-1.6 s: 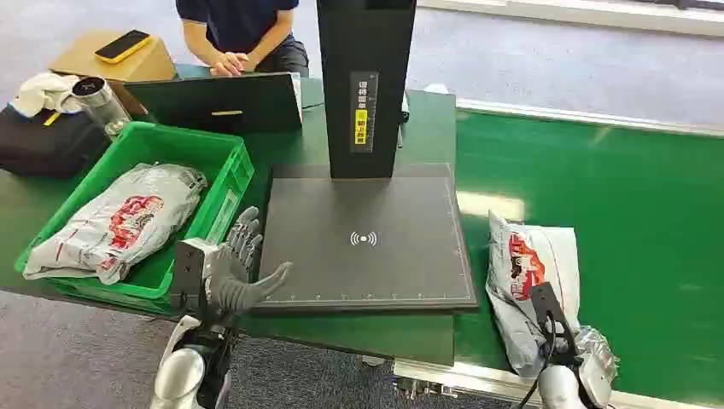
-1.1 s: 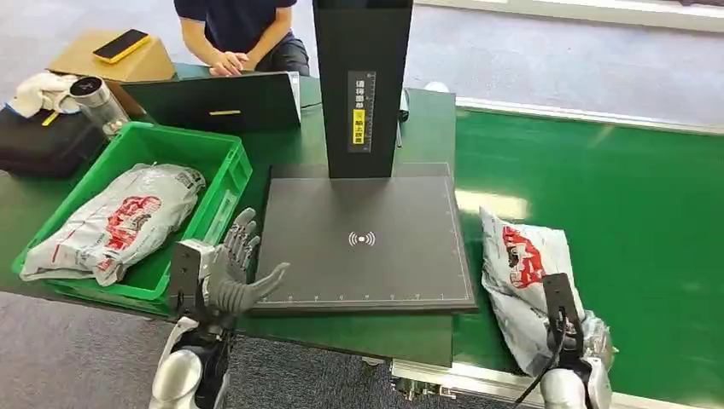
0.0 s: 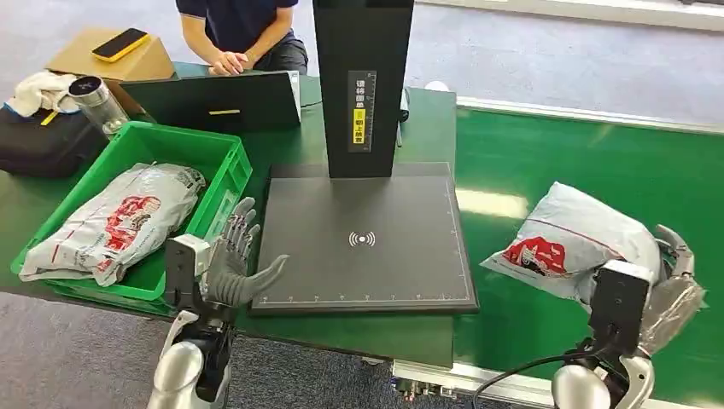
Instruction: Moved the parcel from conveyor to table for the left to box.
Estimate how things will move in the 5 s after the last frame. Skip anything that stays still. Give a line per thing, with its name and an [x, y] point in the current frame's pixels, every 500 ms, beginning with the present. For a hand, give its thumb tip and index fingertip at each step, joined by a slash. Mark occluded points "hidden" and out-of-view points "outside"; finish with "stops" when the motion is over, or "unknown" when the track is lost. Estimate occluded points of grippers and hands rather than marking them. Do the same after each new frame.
white plastic parcel with red print: [577, 246] [518, 253] [459, 259] [437, 264] [449, 261] [447, 263] [406, 281] [393, 279] [391, 275] stops
left robot hand: [285, 258]/[251, 201] [290, 259]/[257, 201] [295, 259]/[262, 200] [297, 266]/[266, 206] [300, 268]/[269, 208] [307, 266]/[275, 205] [313, 264]/[283, 201] stops
right robot hand: [600, 280]/[658, 228] [543, 258]/[582, 209] [486, 235]/[506, 190] [474, 232]/[493, 192] [493, 240]/[513, 208] [497, 250]/[509, 220] [462, 260]/[453, 219] [446, 249]/[443, 201] [449, 248]/[460, 208] [445, 232]/[462, 196] [440, 223]/[456, 184]

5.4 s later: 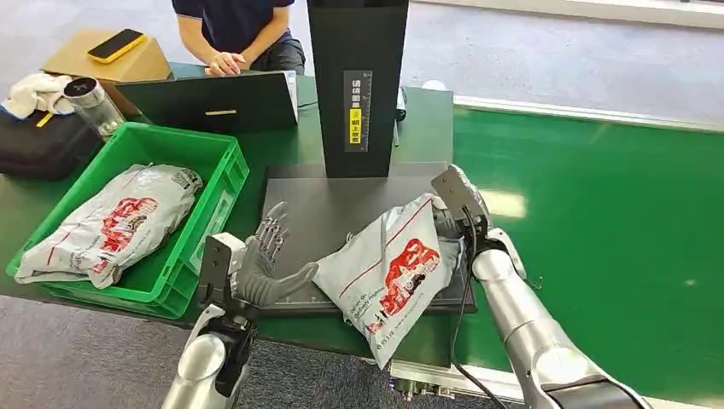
white plastic parcel with red print: [391, 272] [387, 272] [382, 271] [382, 271] [382, 271] [377, 258] [372, 245] [362, 241] [358, 240] [351, 234] [217, 203]
left robot hand: [316, 266]/[284, 204] [303, 260]/[271, 202] [290, 255]/[259, 199] [294, 258]/[261, 200] [369, 303]/[343, 218] [373, 298]/[355, 233] [378, 293]/[367, 249] [371, 287]/[361, 248] [366, 284]/[355, 245] [348, 262]/[333, 245] [215, 240]/[181, 235]
right robot hand: [436, 217]/[450, 176] [474, 215]/[518, 166] [512, 214]/[586, 155] [519, 215]/[601, 164] [554, 235]/[645, 195] [568, 244]/[664, 213] [582, 253]/[683, 230] [585, 256]/[686, 235] [585, 256]/[686, 235] [592, 258]/[690, 238] [588, 256]/[683, 241]
human hand on the right: [235, 54]/[226, 63] [236, 54]/[228, 63] [238, 53]/[230, 62] [238, 53]/[230, 62] [239, 53]/[231, 62] [219, 32]/[208, 39] [199, 10]/[186, 16] [195, 3]/[181, 5] [181, 1]/[167, 8] [197, 15]/[182, 23] outside

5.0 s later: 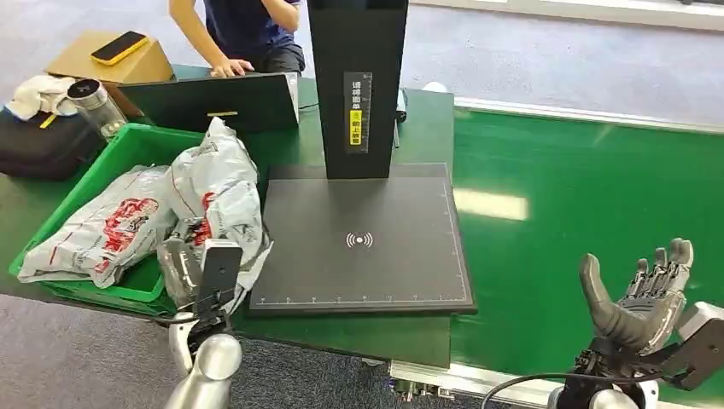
white plastic parcel with red print: [217, 203] [66, 192] [43, 185] [31, 171] [128, 123] [125, 129] [122, 163] [124, 171] [128, 173] [132, 174] [136, 175]
left robot hand: [215, 240]/[181, 235] [74, 237]/[40, 226] [49, 235]/[14, 221] [48, 198]/[22, 182] [145, 144]/[119, 123] [161, 132]/[129, 112] [160, 145]/[130, 118] [166, 145]/[133, 114] [164, 152]/[124, 120] [159, 162]/[112, 130] [155, 172]/[100, 139]
right robot hand: [588, 256]/[683, 241] [578, 256]/[669, 238] [575, 254]/[664, 234] [566, 245]/[653, 220] [548, 238]/[627, 207] [540, 238]/[616, 206] [538, 242]/[614, 212] [536, 243]/[612, 214] [539, 247]/[616, 217] [542, 252]/[621, 222] [545, 256]/[626, 227]
human hand on the right: outside [232, 33]/[222, 40] [242, 59]/[237, 69] stops

